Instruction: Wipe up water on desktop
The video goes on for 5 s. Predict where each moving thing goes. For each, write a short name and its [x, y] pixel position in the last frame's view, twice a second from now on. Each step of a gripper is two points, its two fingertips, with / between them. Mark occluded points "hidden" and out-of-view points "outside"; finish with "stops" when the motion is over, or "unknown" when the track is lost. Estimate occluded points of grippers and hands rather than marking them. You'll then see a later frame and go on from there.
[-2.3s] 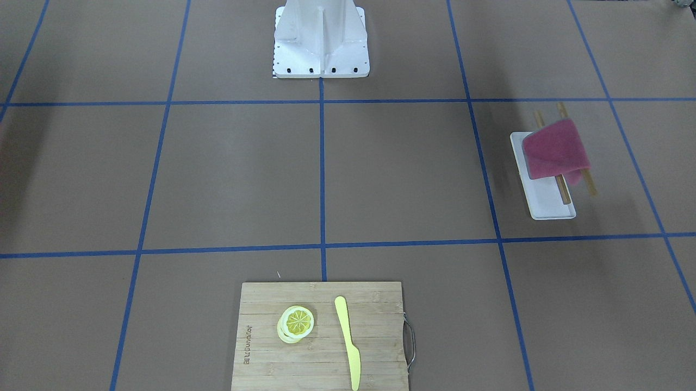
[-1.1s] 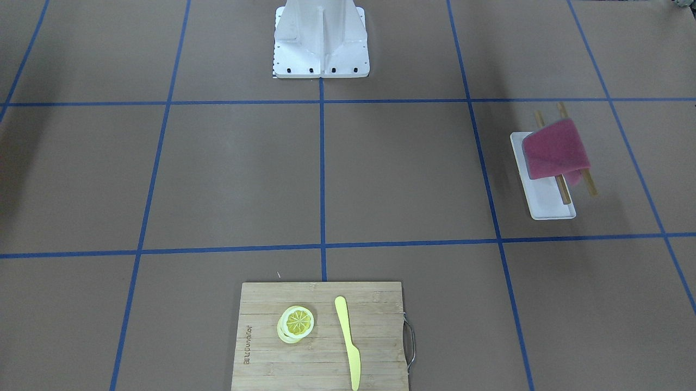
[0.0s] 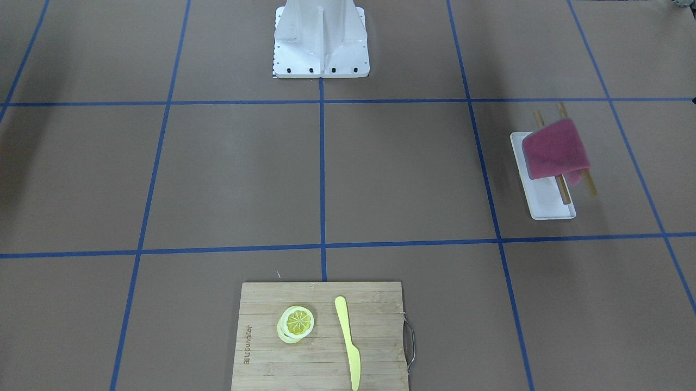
robot's left gripper: outside/[695, 105] outside/[688, 96] outside/[672, 99] [649, 134]/[621, 128] [614, 150]/[585, 146] [601, 151]/[576, 148] [594, 151]/[575, 148] [593, 151]/[574, 148] [591, 151]/[573, 149] [587, 151]/[572, 149] [582, 151]/[572, 149]

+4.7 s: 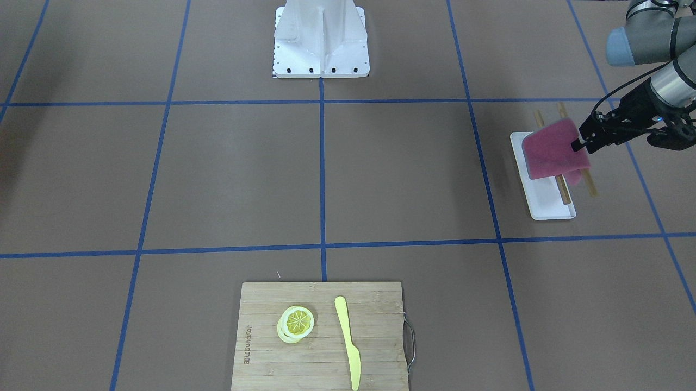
pink cloth: [556, 151] [557, 150] [559, 148] [548, 145] [531, 141] [450, 139] [369, 137] [322, 142] [285, 148] [247, 154] [228, 159]
robot's left gripper: [586, 151]/[572, 149] [580, 150]/[573, 149] [574, 146]/[572, 146] [572, 142]/[571, 142] [546, 134]/[545, 134] [473, 131]/[471, 130] [368, 128]/[366, 128] [307, 131]/[305, 131] [287, 132]/[285, 132] [251, 141]/[249, 142] [224, 150]/[222, 150]
robot's right gripper: outside outside outside outside outside outside outside outside outside [64, 79]/[26, 124] [163, 78]/[130, 122]

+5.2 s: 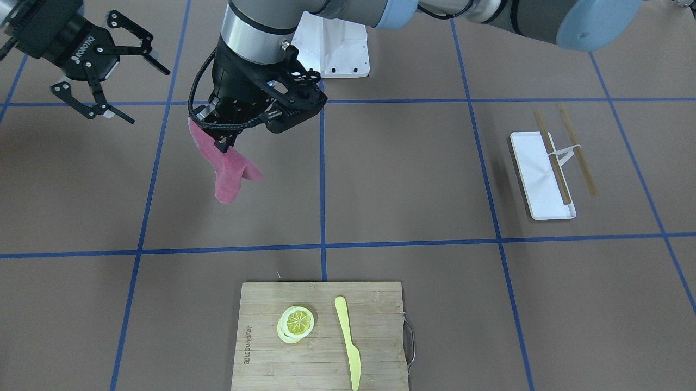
pink cloth: [223, 161] [229, 138] [232, 132] [233, 130] [232, 130] [231, 129] [230, 128] [229, 126] [229, 124] [224, 123] [217, 123]
robot's left gripper: [222, 149]/[220, 149] [229, 128]/[227, 129] [234, 117]/[232, 118] [237, 122]/[235, 122] [235, 121]/[233, 122] [231, 119]/[230, 120] [228, 117]/[226, 118] [225, 114]/[224, 115] [225, 114]/[223, 115] [225, 113]/[223, 114] [242, 116]/[221, 123]
robot's right gripper: [193, 79]/[161, 122] [209, 86]/[177, 127] [208, 85]/[176, 126] [209, 83]/[177, 124] [214, 80]/[183, 122] [223, 80]/[194, 121] [227, 87]/[201, 122] [226, 91]/[203, 123] [224, 102]/[212, 117] [218, 110]/[217, 112] [216, 108]/[215, 110]

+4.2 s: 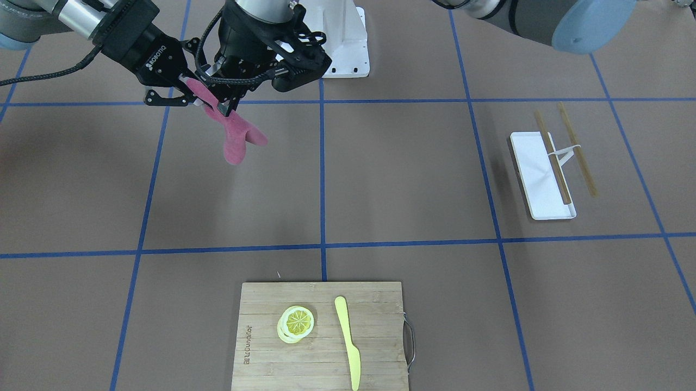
pink cloth: [228, 123] [221, 123] [213, 124] [211, 132] [216, 151] [237, 148] [262, 138] [271, 132] [218, 138] [164, 145] [184, 147]
robot's left gripper: [225, 114]/[224, 114] [228, 114]/[222, 116] [268, 117]/[231, 128] [334, 126]/[301, 137] [414, 150]/[381, 158] [477, 160]/[441, 166] [547, 157]/[505, 157] [578, 145]/[535, 144] [585, 130]/[542, 128] [589, 122]/[546, 121] [591, 120]/[549, 119]
robot's right gripper: [219, 109]/[217, 111] [218, 109]/[216, 111] [210, 108]/[208, 110] [188, 127]/[186, 129] [205, 139]/[203, 140] [255, 124]/[253, 125] [285, 104]/[283, 104] [272, 116]/[270, 116] [211, 131]/[209, 131] [148, 133]/[146, 134] [190, 128]/[188, 129]

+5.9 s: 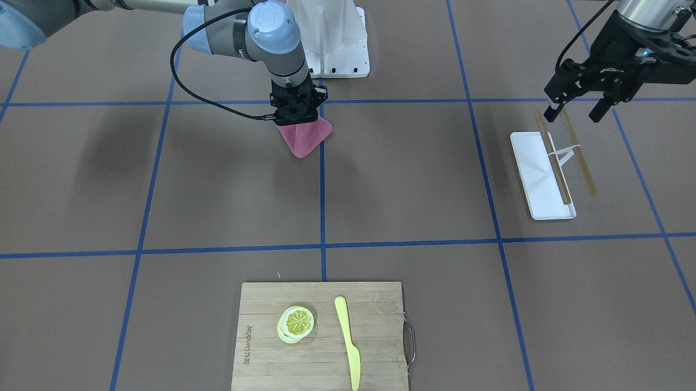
pink cloth: [306, 135] [240, 147] [176, 160] [181, 168] [211, 159] [244, 147] [265, 140] hidden hidden hidden hidden
robot's left gripper: [591, 121]/[549, 120] [591, 120]/[549, 120] [591, 121]/[549, 121] [591, 122]/[549, 121] [591, 123]/[550, 123] [591, 123]/[549, 123] [591, 123]/[549, 123] [602, 126]/[558, 125] [637, 133]/[590, 130] [667, 123]/[625, 117] [671, 117]/[631, 112]
robot's right gripper: [305, 115]/[303, 115] [248, 134]/[246, 134] [159, 146]/[157, 146] [175, 150]/[173, 151] [259, 140]/[257, 140] [294, 129]/[292, 129] [224, 122]/[222, 122] [78, 136]/[75, 137] outside outside outside

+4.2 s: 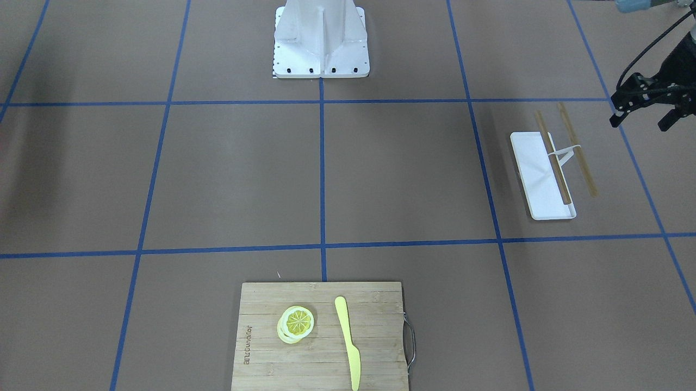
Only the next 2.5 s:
robot's left gripper: [657, 129]/[612, 126] [670, 120]/[629, 114] [673, 114]/[634, 110] [680, 111]/[642, 108] outside/[688, 102] outside/[695, 100]

